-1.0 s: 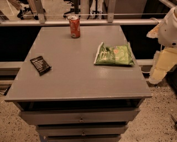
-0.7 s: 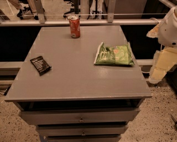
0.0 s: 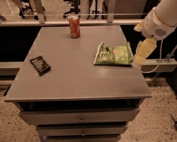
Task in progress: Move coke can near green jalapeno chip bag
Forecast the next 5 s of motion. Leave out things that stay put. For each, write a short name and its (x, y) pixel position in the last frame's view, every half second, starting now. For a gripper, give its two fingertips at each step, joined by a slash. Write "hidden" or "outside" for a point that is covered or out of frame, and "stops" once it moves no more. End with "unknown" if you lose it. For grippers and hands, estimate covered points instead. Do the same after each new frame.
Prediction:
robot gripper with yellow fingers: (136, 66)/(133, 63) (119, 57)/(118, 54) (103, 49)/(101, 46) (100, 50)/(99, 46) (90, 48)/(91, 45) (81, 44)/(83, 41) (74, 39)/(77, 35) (69, 35)/(72, 31) (65, 32)/(70, 27) (67, 29)/(70, 26) (69, 29)/(71, 26)

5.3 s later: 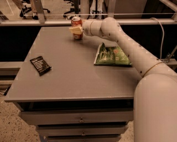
red coke can: (77, 28) (84, 27) (92, 26) (104, 24) (112, 25) (114, 31) (114, 34) (114, 36) (114, 38) stops
robot gripper with yellow fingers: (69, 29)/(72, 26) (77, 29)/(79, 26) (84, 29)/(86, 25) (96, 26)/(98, 23) (104, 27)/(106, 23) (106, 33)/(108, 29) (105, 36)/(108, 32) (103, 39)/(108, 32) (100, 44)/(109, 32) (106, 46)/(114, 33) (121, 47)/(127, 38)

